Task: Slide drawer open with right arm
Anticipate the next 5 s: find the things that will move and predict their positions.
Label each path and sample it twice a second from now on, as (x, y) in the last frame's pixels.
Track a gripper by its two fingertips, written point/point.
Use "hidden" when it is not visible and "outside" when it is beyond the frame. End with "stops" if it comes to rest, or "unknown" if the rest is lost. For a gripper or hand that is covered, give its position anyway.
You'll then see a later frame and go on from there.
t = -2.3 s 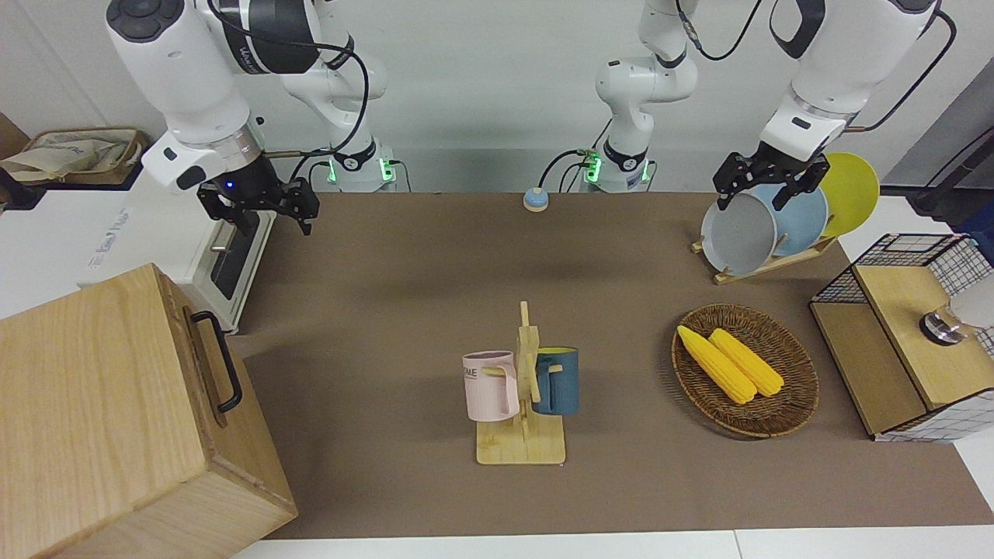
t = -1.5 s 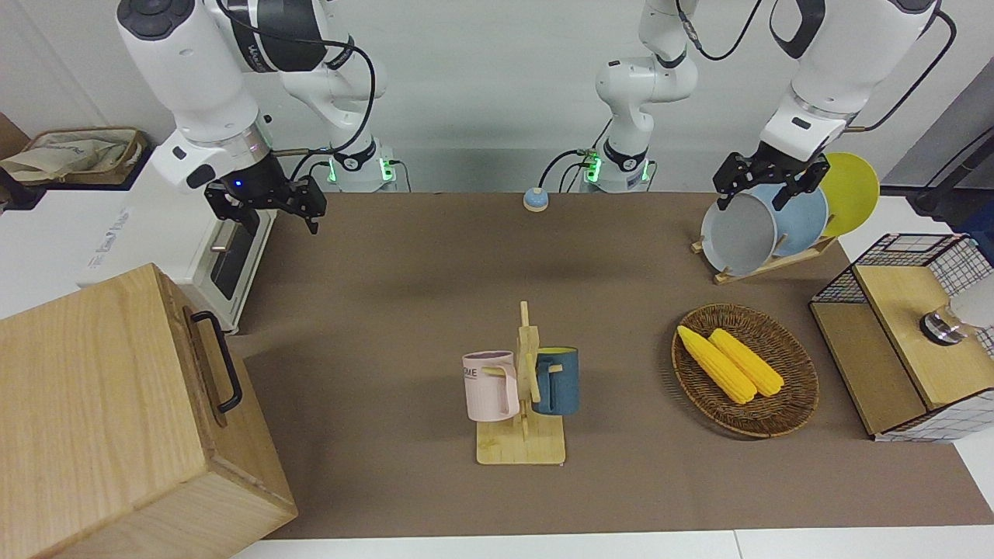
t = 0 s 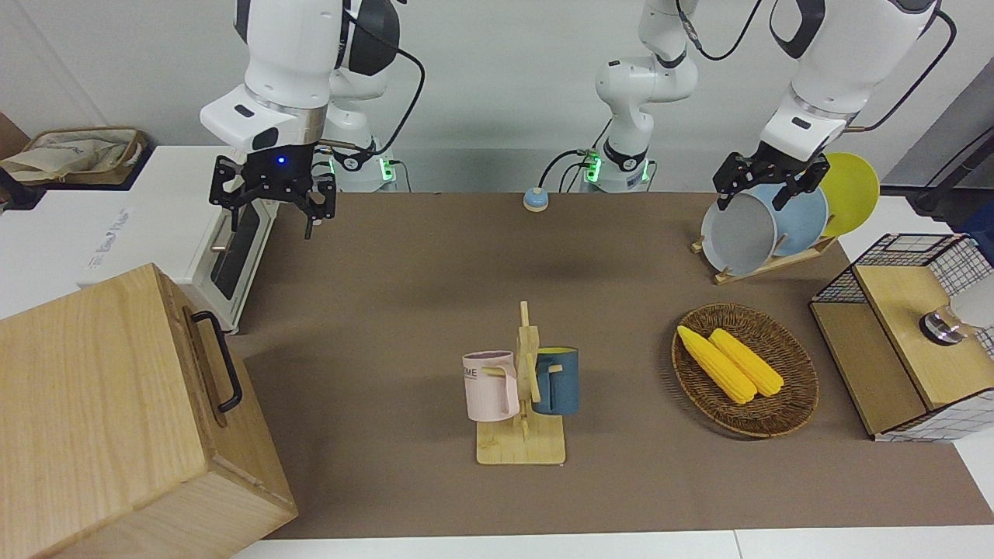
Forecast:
wooden drawer with black handle: (124, 416) (124, 416) (124, 416) (124, 416) (124, 416) (124, 416) (124, 416) (127, 415) (149, 405) (188, 388) (231, 368)
small green packet: hidden hidden hidden hidden hidden hidden hidden hidden (202, 356) (230, 343) (277, 323)
robot's right gripper: (238, 228)/(305, 234) (247, 246)/(311, 259) (234, 297)/(283, 308) (219, 323)/(259, 331) (206, 331)/(241, 347) (193, 331)/(225, 353) (193, 342)/(217, 361) (202, 356)/(207, 359) (216, 350)/(219, 353) (271, 326)/(273, 329) (327, 303)/(329, 306)

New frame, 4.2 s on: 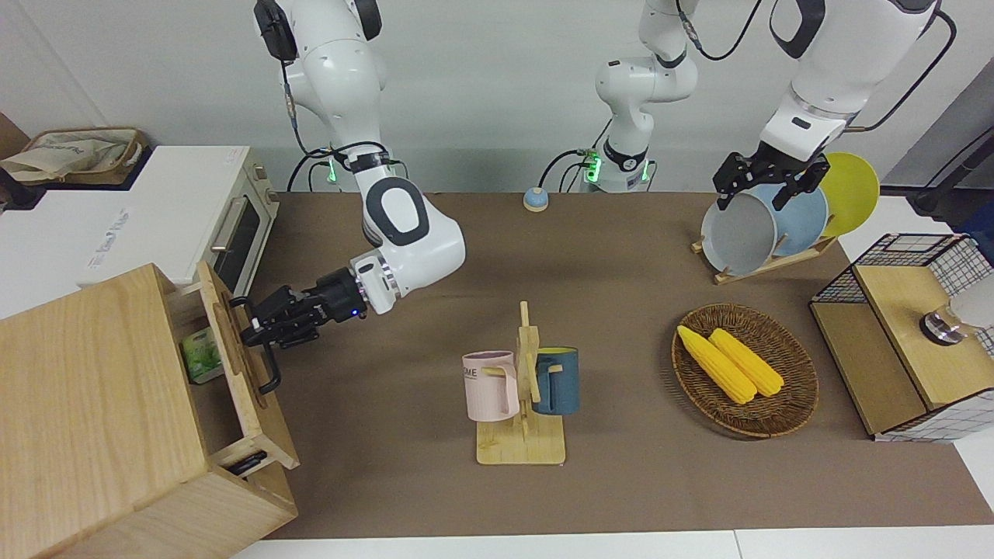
wooden drawer with black handle: (162, 399) (205, 380) (249, 361) (279, 347) stops
small green packet: (202, 356) (249, 335) (296, 315) (329, 300) stops
robot's right gripper: (238, 341)/(241, 344) (297, 315)/(299, 318) (343, 296)/(344, 299) (367, 285)/(368, 288) (369, 284)/(371, 288) (376, 265)/(385, 291) (386, 254)/(396, 286) (411, 232)/(425, 265) (406, 210)/(437, 242) (363, 193)/(411, 219) (318, 193)/(376, 207)

